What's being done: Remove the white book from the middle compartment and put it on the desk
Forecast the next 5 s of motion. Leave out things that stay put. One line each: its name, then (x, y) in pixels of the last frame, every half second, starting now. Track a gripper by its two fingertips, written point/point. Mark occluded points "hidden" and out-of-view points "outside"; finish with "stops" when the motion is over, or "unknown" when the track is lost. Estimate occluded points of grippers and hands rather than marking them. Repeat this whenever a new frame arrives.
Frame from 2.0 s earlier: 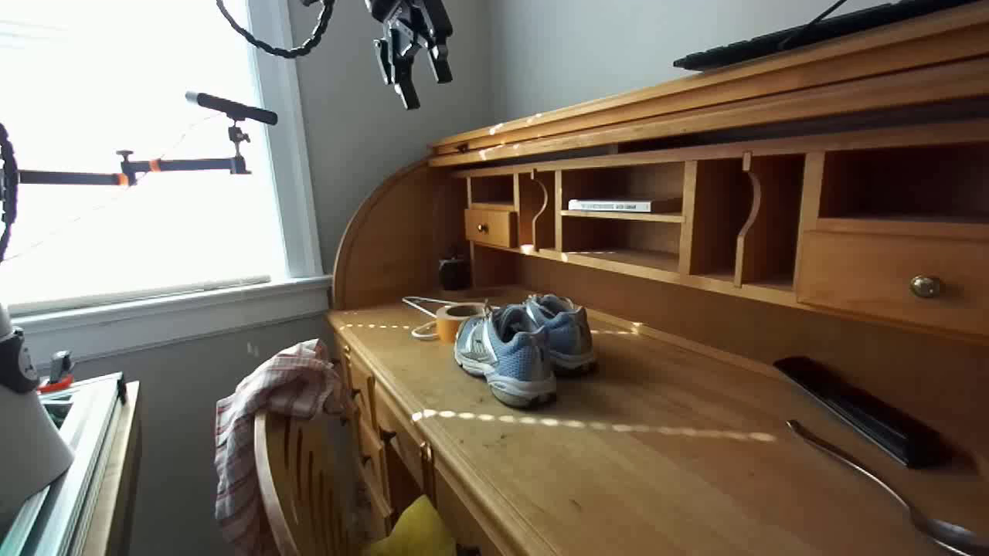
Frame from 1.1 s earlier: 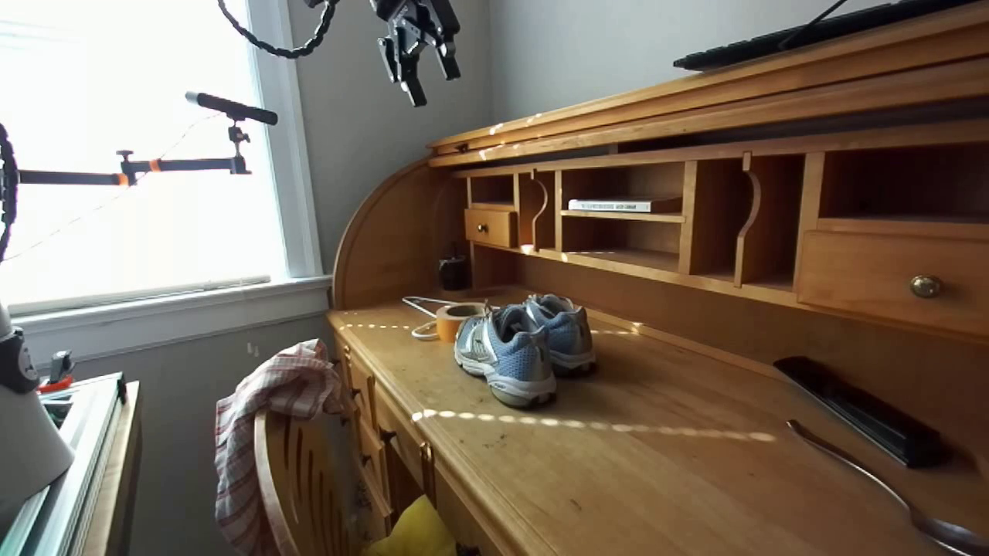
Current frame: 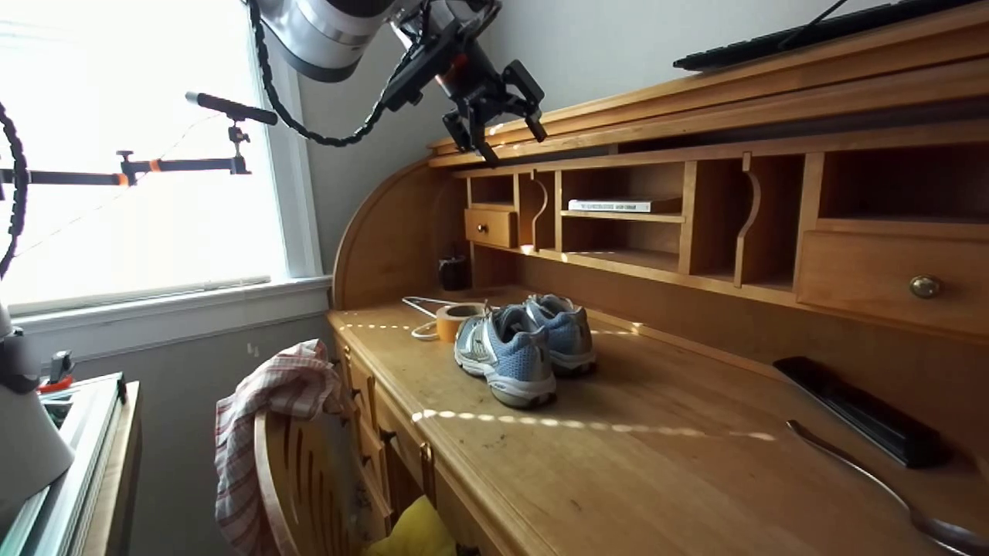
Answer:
gripper: (542, 140)/(499, 165) (554, 171)/(509, 194) (555, 170)/(510, 193) (550, 174)/(508, 195) (549, 187)/(510, 203) (570, 189)/(530, 203) (578, 197)/(558, 204) (575, 204)/(575, 204) (581, 198)/(581, 198) (593, 193)/(592, 193) (606, 190)/(606, 190)

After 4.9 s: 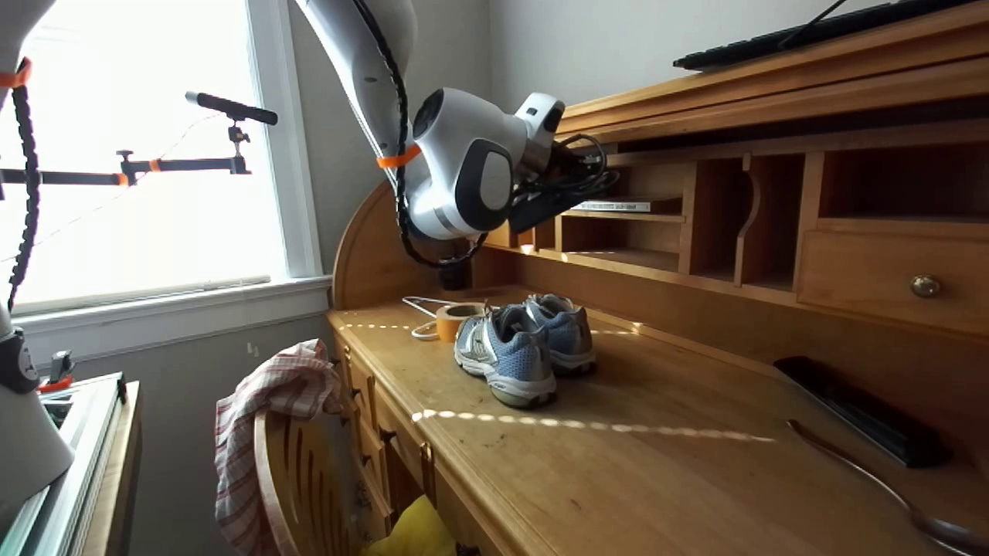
white book: (623, 205) (623, 205) (631, 205) (636, 205) (633, 206) (625, 206) (617, 206) (613, 201) (606, 202) (636, 350) (641, 347)
gripper: (604, 191)/(604, 191) (617, 190)/(616, 190) (629, 194)/(629, 194) (638, 195)/(638, 195) (636, 196)/(636, 196) (629, 197)/(629, 197) (622, 197)/(621, 197) (614, 198)/(614, 198) (604, 212)/(604, 212) (595, 263)/(594, 264) (591, 268)/(590, 268)

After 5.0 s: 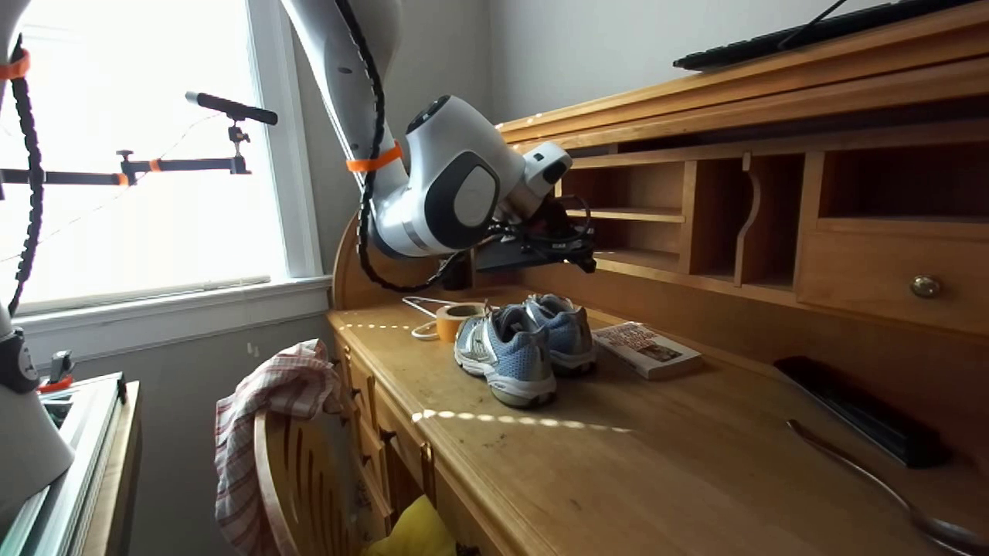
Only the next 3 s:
gripper: (591, 268)/(590, 268) (585, 281)/(570, 282) (600, 278)/(560, 279) (599, 287)/(557, 284) (589, 287)/(547, 282) (552, 257)/(518, 253) (522, 222)/(493, 220)

